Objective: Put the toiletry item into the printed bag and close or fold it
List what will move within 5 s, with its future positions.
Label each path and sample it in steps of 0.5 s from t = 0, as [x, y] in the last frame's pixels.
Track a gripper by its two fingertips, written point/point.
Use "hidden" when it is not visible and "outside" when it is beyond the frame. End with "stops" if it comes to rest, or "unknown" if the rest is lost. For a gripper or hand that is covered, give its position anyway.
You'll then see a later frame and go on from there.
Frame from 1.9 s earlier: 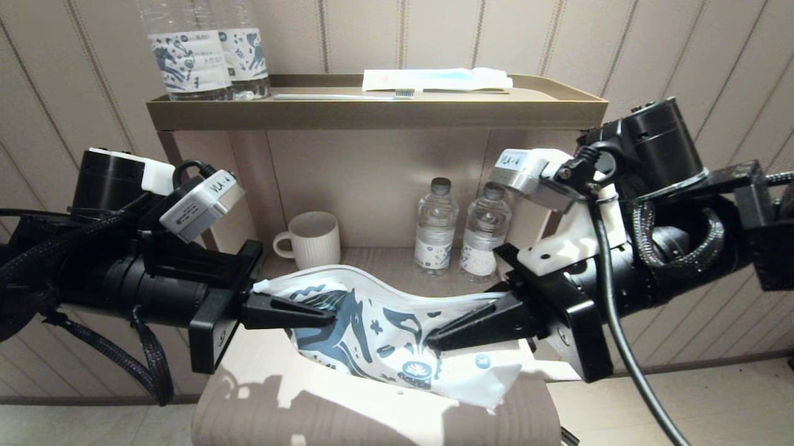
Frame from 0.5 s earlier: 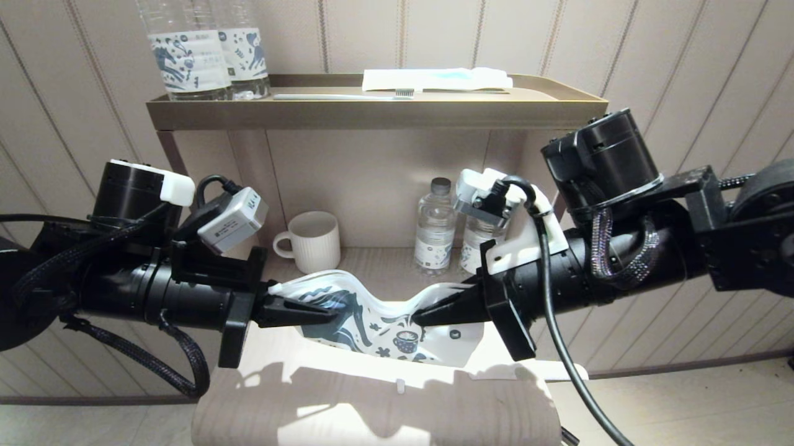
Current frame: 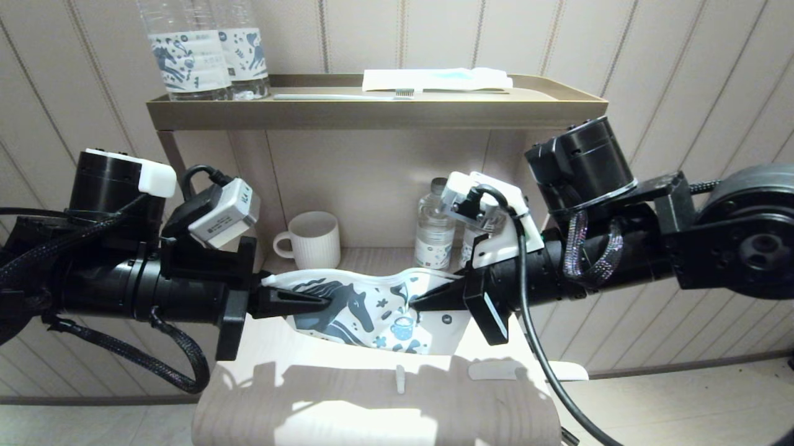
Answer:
white bag with blue print: [370, 311] [374, 317] [377, 317] [378, 316] [378, 314] [372, 305] [372, 300] [375, 301] [381, 306] [386, 311] [387, 312]
robot's left gripper: [327, 300]/[327, 302] [345, 309]/[346, 311] [348, 310]/[349, 312] [349, 309]/[349, 311] [342, 309]/[343, 311] [331, 285]/[331, 287] [334, 292]/[334, 294] [349, 293]/[350, 295] [357, 304]/[358, 307] stops
robot's right gripper: [413, 303]/[414, 301] [397, 306]/[398, 304] [409, 313]/[411, 308] [412, 325]/[428, 286] [455, 288]/[477, 241] [444, 256]/[483, 231] [452, 269]/[480, 262] [489, 301]/[491, 301] [439, 301]/[441, 300] [423, 311]/[425, 311] [407, 312]/[409, 311]

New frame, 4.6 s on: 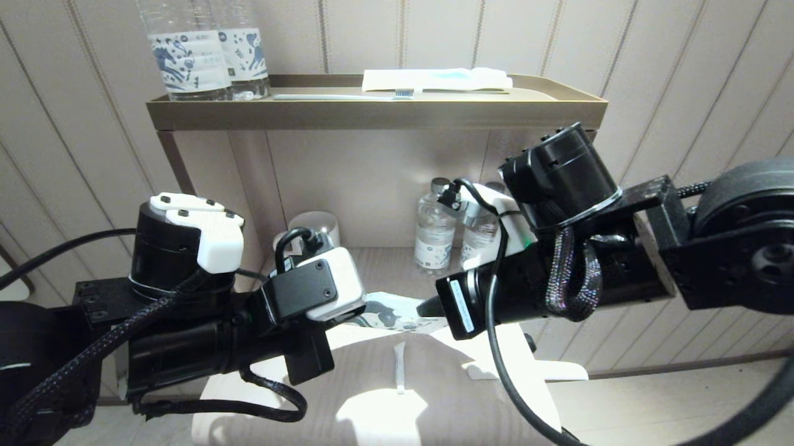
white bag with blue print: [387, 312] [387, 312] [387, 312] [387, 309] [389, 294] [391, 289] [392, 286] stops
robot's left gripper: [360, 306]/[361, 308] [363, 303]/[363, 305] [369, 305]/[370, 307] [370, 303]/[371, 305] [363, 286]/[364, 288] [356, 278]/[357, 280] [351, 279]/[352, 281] [350, 274]/[352, 275] [356, 277]/[357, 279] stops
robot's right gripper: [419, 310]/[421, 309] [404, 313]/[405, 312] [366, 328]/[368, 327] [376, 318]/[378, 317] [424, 295]/[426, 294] [514, 307]/[536, 294] [590, 367]/[638, 328] outside/[725, 380] outside/[741, 429] outside/[692, 418] outside/[672, 415]

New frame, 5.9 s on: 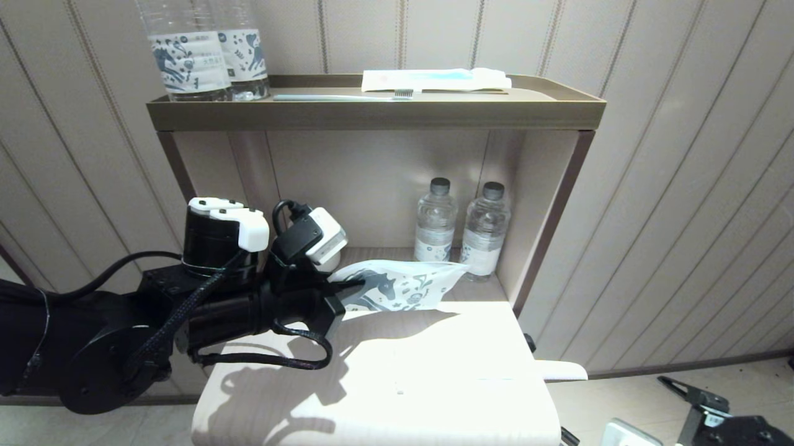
robot's right gripper: outside/[658, 378] [601, 437]/[628, 363] [575, 419]/[602, 353] [566, 402]/[594, 339] [557, 394]/[585, 332] [552, 389]/[579, 329] [550, 387]/[577, 328] [549, 386]/[577, 326] [552, 384]/[581, 325] [553, 384]/[581, 325] [566, 387]/[591, 323]

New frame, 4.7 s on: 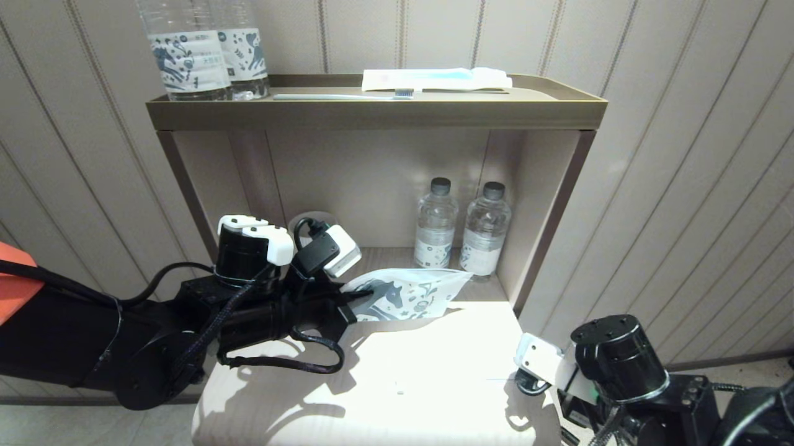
white bag with blue print: [402, 295] [403, 295] [404, 295] [403, 295] [404, 295] [404, 295] [404, 295] [404, 296] [404, 296] [407, 297] [419, 302]
white comb: [528, 370] [528, 370] [528, 370] [528, 370] [528, 370] [528, 370] [527, 370] [526, 366] [523, 348] [522, 323] [525, 264]
robot's left gripper: [369, 293]/[370, 294] [370, 294]/[371, 295] [372, 297]/[372, 299] [372, 299]/[373, 300] [372, 300]/[373, 301] [373, 301]/[374, 302] [373, 302]/[374, 303] [373, 302]/[374, 303] [373, 302]/[374, 304] [373, 302]/[374, 303] [383, 307]/[384, 309]
robot's right gripper: [560, 389]/[587, 327] [566, 379]/[589, 315] [563, 380]/[585, 317] [554, 376]/[577, 315] [568, 376]/[587, 314] [569, 369]/[588, 308] [565, 375]/[582, 315] [558, 359]/[570, 319] [561, 341]/[562, 338] [553, 314]/[555, 311] [539, 276]/[542, 274]

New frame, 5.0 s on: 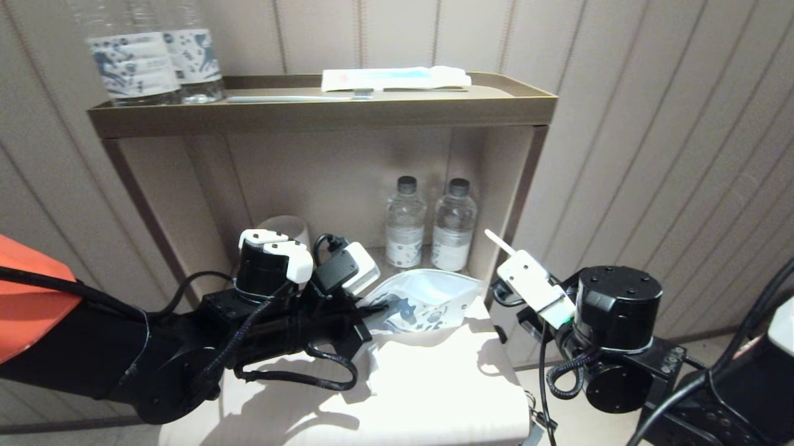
white bag with blue print: [419, 302] [419, 302] [417, 297] [411, 285] [404, 274] [405, 272] [404, 273] [406, 276] [411, 279] [414, 280] [417, 281]
white comb: [525, 264] [526, 249] [525, 236] [523, 226] [521, 216] [534, 215] [538, 216] [535, 221] [525, 221] [535, 219] [546, 217]
robot's left gripper: [383, 307]/[384, 309] [383, 303]/[384, 305] [381, 298]/[382, 299] [374, 286]/[375, 288] [366, 278]/[367, 279] [365, 275]/[366, 277] [364, 276]/[365, 277] [364, 278]/[365, 279] [365, 280]/[366, 281] [368, 280]/[369, 282] [378, 283]/[379, 284]
robot's right gripper: [539, 276]/[542, 274] [535, 264]/[538, 262] [520, 246]/[523, 244] [514, 238]/[518, 236] [521, 241]/[525, 239] [525, 254]/[530, 252] [529, 259]/[533, 257] [529, 260]/[534, 258] [516, 261]/[520, 259] [530, 219]/[534, 216] [588, 263]/[590, 259]

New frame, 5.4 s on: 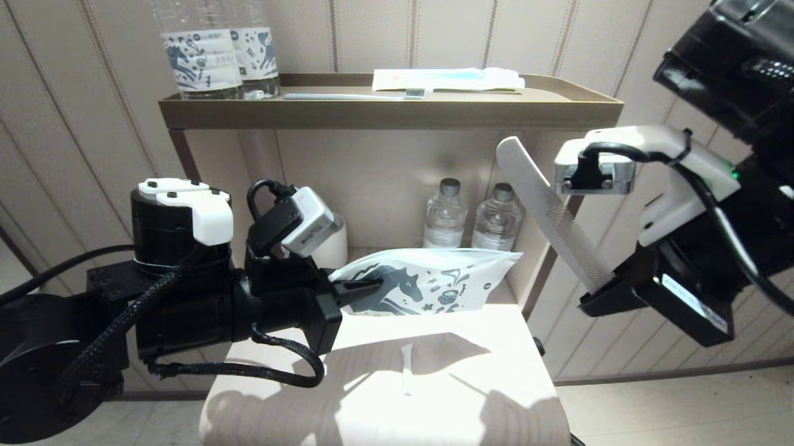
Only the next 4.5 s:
white bag with blue print: [419, 281] [411, 265] [407, 265] [407, 266] [408, 265] [409, 263] [411, 269] [413, 272] stops
white comb: [555, 216] [564, 219] [563, 221] [562, 224] [560, 226] [559, 227] [542, 225] [528, 231] [518, 239] [517, 243]
robot's left gripper: [377, 282]/[379, 283] [366, 266]/[368, 267] [366, 266]/[368, 267] [366, 268]/[368, 269] [366, 267]/[368, 269] [368, 263]/[369, 264] [370, 270]/[371, 271] [372, 276]/[373, 277] stops
robot's right gripper: [583, 307]/[584, 303] [592, 308]/[593, 304] [591, 310]/[593, 306] [590, 311]/[591, 307] [588, 314]/[589, 310] [588, 314]/[589, 310] [566, 298]/[567, 294] [556, 305]/[556, 301] [557, 311]/[557, 307] [558, 314]/[559, 310]

